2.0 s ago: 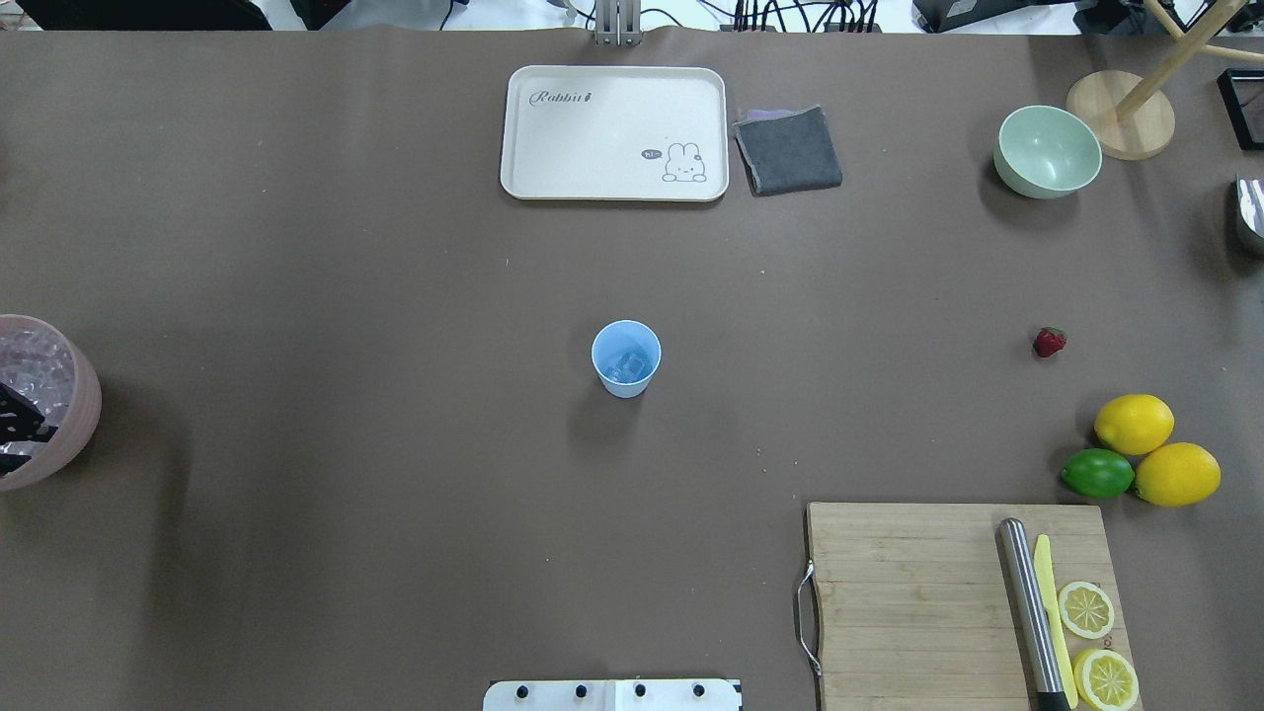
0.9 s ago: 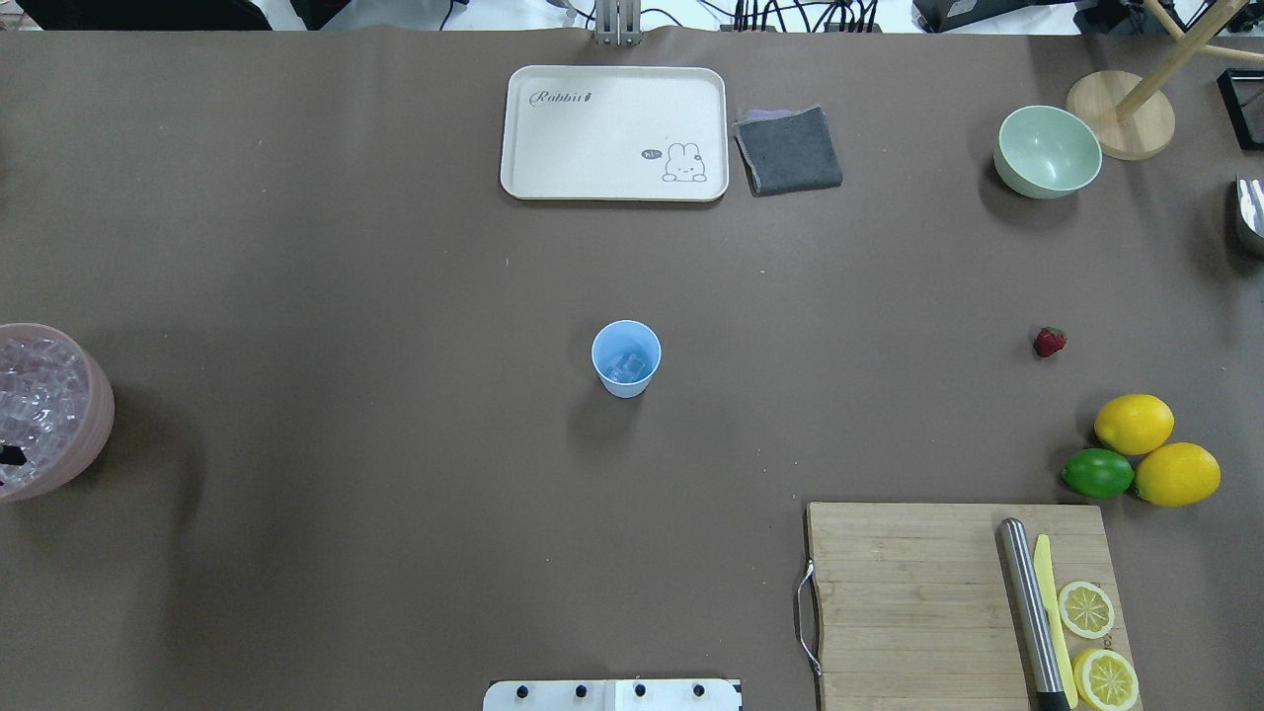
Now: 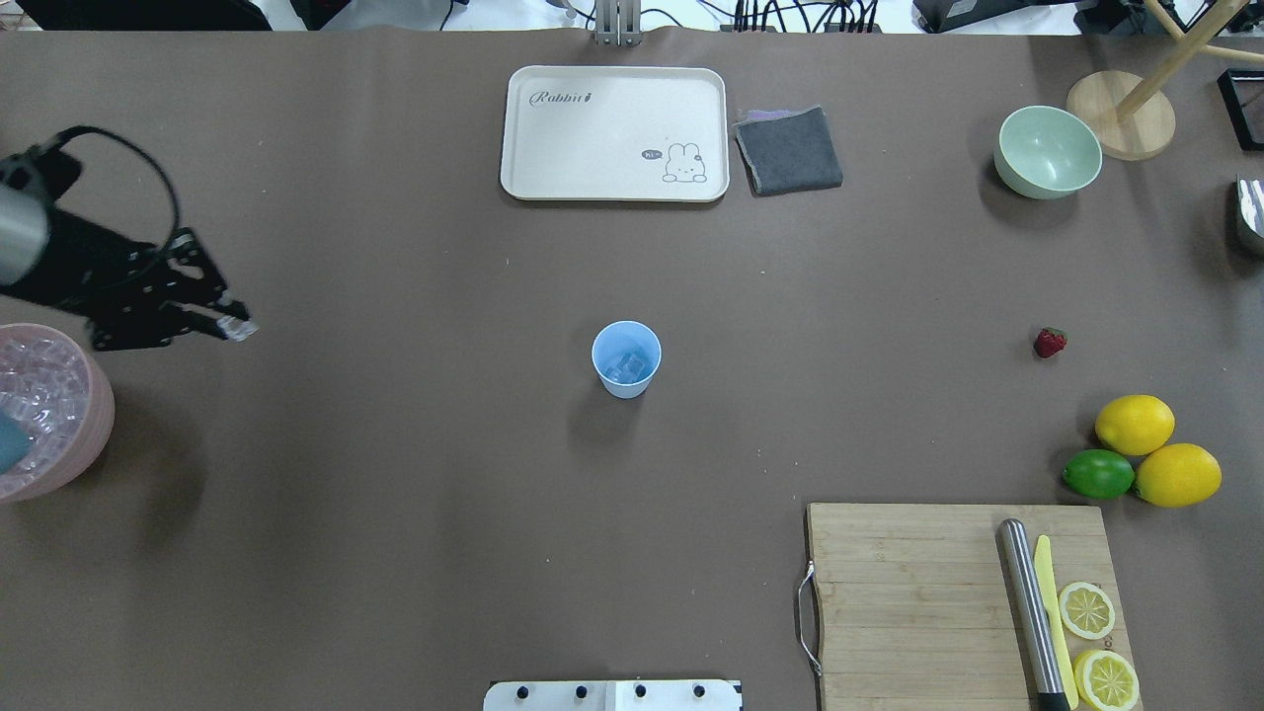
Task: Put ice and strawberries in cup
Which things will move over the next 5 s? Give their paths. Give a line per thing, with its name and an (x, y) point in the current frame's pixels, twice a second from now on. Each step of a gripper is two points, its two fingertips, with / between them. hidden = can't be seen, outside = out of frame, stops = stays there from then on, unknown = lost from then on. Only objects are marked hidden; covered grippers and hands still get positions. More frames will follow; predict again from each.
clear ice cube: (239, 328) (389, 318) (530, 313) (596, 346) (629, 363) stops
red strawberry: (1049, 342) (1049, 342) (1049, 342) (1049, 342) (1049, 342) (1049, 342) (1049, 342) (1049, 342) (1048, 342) (1041, 339) (981, 305)
robot's left gripper: (225, 329)/(242, 314) (450, 302)/(469, 288) (574, 332)/(593, 320) (613, 356)/(631, 345) (605, 366)/(659, 335) (555, 326)/(628, 285) (472, 290)/(553, 257) (448, 286)/(530, 256) (445, 285)/(527, 256) (431, 272)/(514, 243) (273, 220)/(358, 212)
robot's right gripper: outside outside outside (1255, 303)/outside (1150, 305)/(1221, 295) (1090, 307)/(1156, 294) (1052, 316)/(1117, 303) (1030, 331)/(1088, 317) (1023, 340)/(1070, 329) (1019, 335)/(1041, 329) (890, 292)/(916, 292)

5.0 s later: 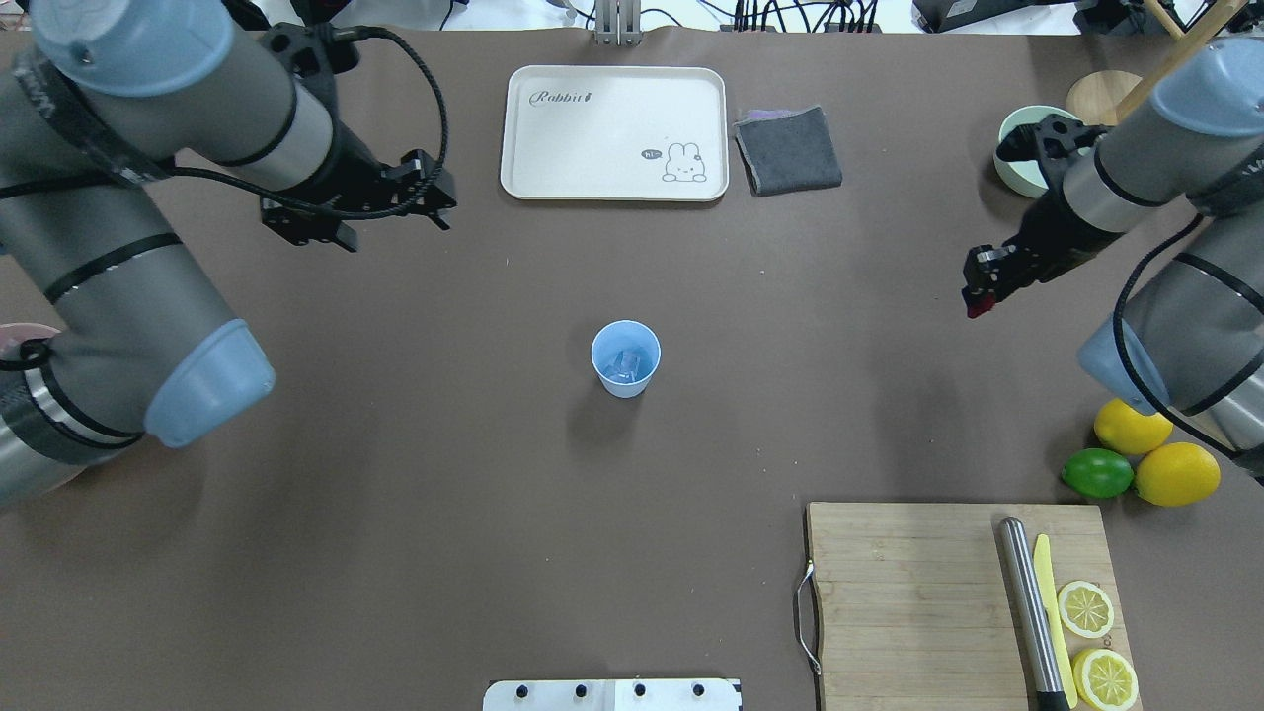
red strawberry: (980, 304) (730, 322) (652, 333) (632, 342) (615, 357) stops
robot's left gripper: (270, 219)/(354, 212) (156, 220)/(240, 219) (137, 226)/(221, 227) (138, 226)/(222, 226) (138, 224)/(222, 224) (80, 184)/(162, 197) outside outside outside outside outside
robot's right gripper: (886, 293)/(912, 292) (707, 314)/(735, 317) (634, 327)/(663, 332) (620, 333)/(648, 338) (592, 317)/(660, 331) (744, 263)/(822, 275) (1079, 220)/(1150, 214) outside outside outside outside

